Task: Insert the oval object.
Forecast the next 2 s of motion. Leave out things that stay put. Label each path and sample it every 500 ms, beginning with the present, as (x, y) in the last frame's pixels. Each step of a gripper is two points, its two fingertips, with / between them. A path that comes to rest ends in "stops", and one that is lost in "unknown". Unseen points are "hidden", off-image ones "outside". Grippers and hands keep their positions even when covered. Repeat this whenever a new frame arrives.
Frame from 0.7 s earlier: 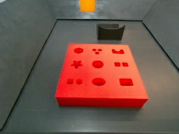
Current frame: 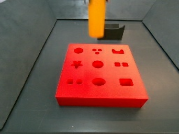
orange oval peg: (97, 16) (98, 39) (100, 58) (102, 65) (101, 67)
robot gripper: (88, 4)/(107, 2) (89, 33)/(107, 28) (91, 57)/(110, 51) (95, 64)/(113, 59) (93, 67)/(111, 62)

